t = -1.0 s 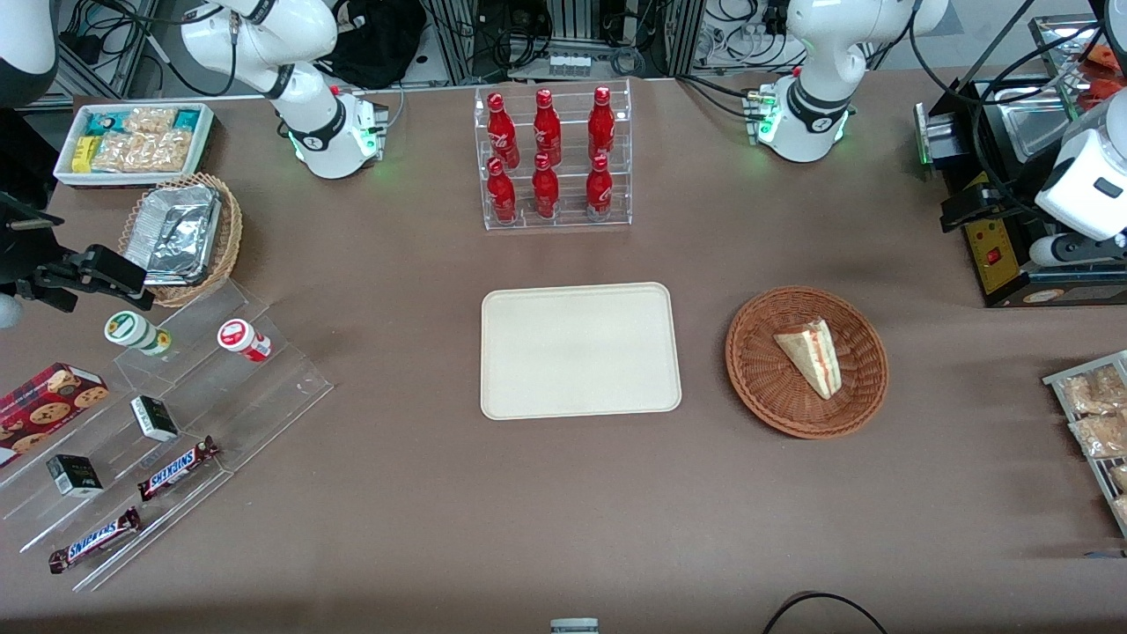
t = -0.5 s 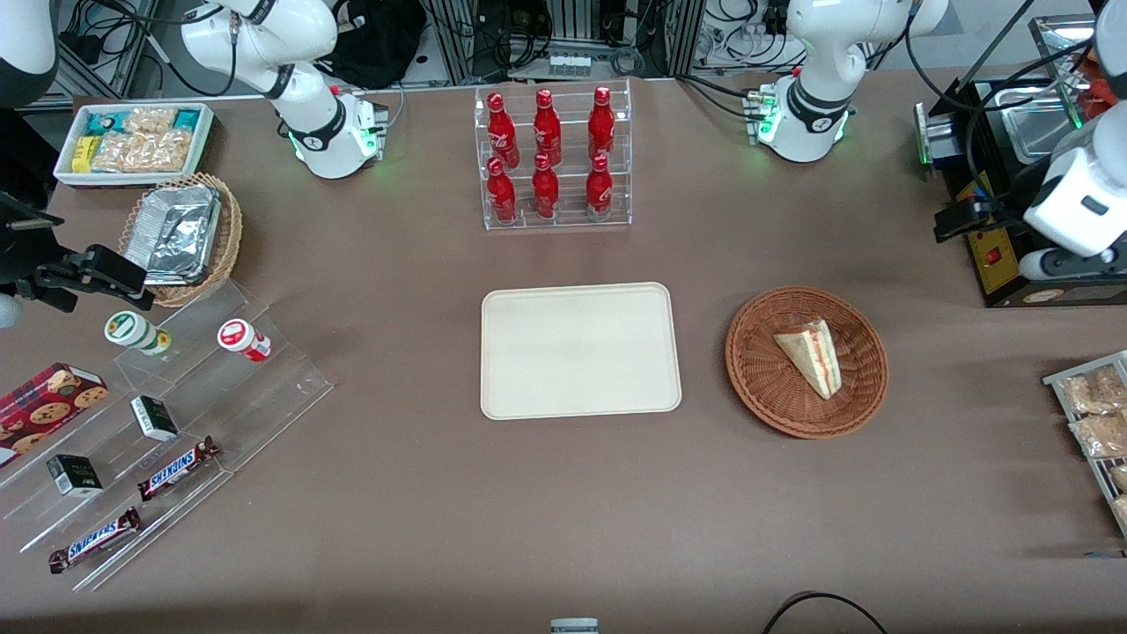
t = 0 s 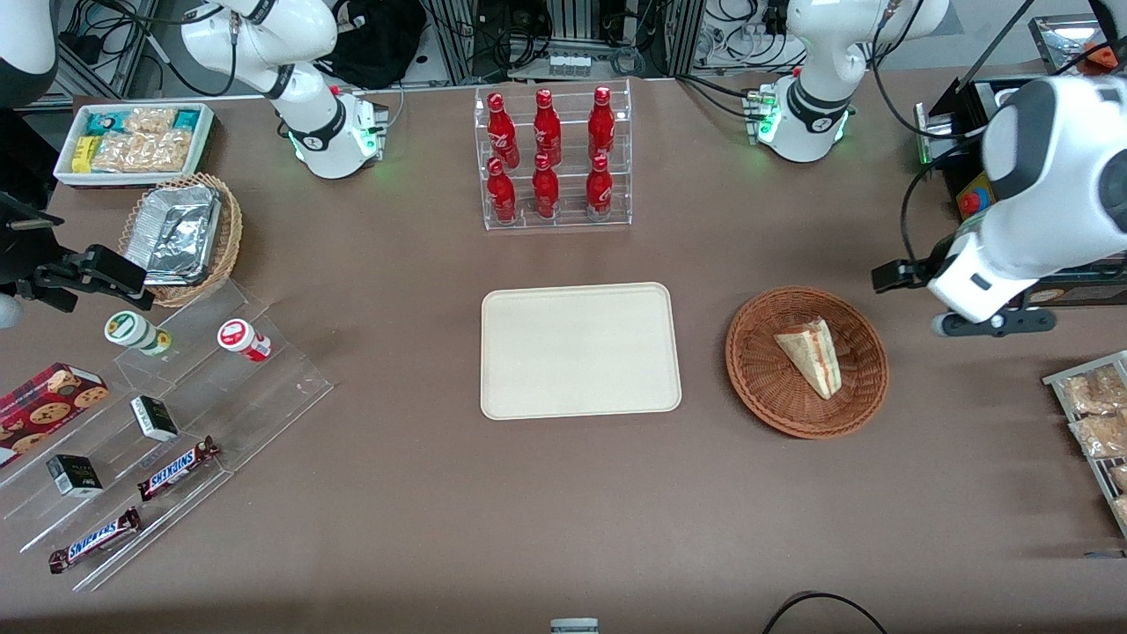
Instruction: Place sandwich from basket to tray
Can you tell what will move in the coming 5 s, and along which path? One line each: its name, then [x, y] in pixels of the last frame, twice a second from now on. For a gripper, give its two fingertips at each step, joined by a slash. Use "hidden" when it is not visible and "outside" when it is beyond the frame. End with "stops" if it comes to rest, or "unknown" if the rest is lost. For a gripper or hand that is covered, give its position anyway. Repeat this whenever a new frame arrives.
triangular sandwich: [812, 356] [812, 356] [812, 356] [812, 356] [812, 356] [812, 356] [817, 352] [793, 346] [722, 355] [651, 363] [605, 363]
gripper: [881, 286]/[942, 282] [846, 322]/[899, 315] [814, 336]/[858, 316] [802, 346]/[841, 320] [796, 350]/[834, 324] [801, 346]/[822, 332] [813, 339]/[820, 334] [798, 320]/[805, 317] [717, 325]/[724, 323] [644, 333]/[651, 332] [597, 339]/[604, 338]

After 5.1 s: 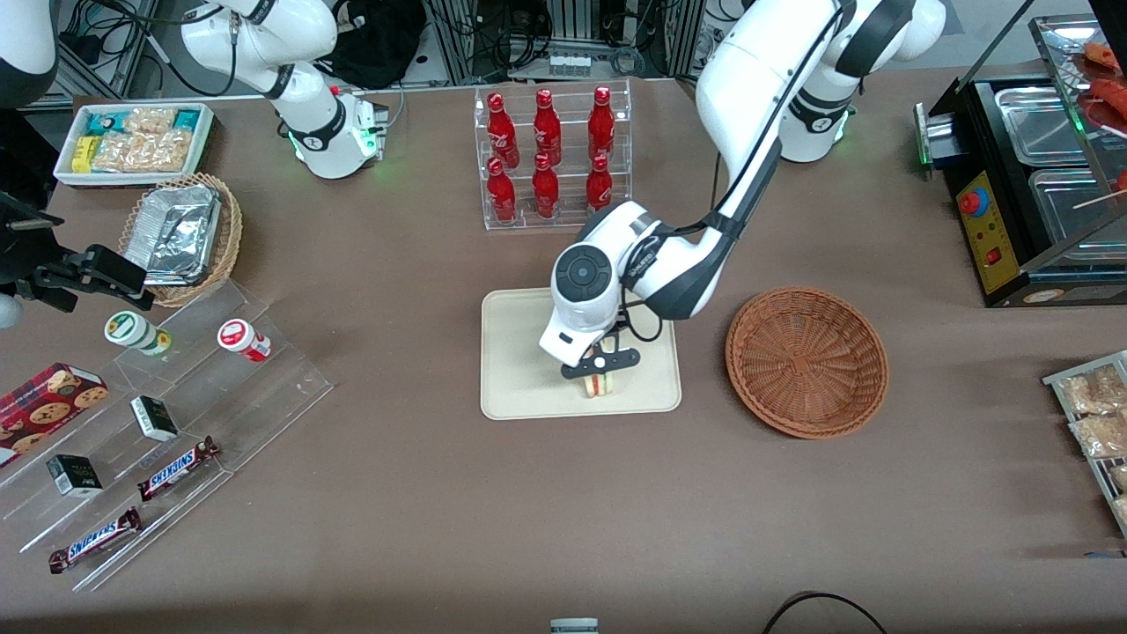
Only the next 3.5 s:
gripper: [590, 339]/[597, 338] [575, 340]/[584, 339] [555, 340]/[591, 333] [589, 325]/[641, 311] [679, 341]/[733, 325] [765, 319]/[824, 308] [820, 285]/[881, 276] [876, 246]/[940, 239]

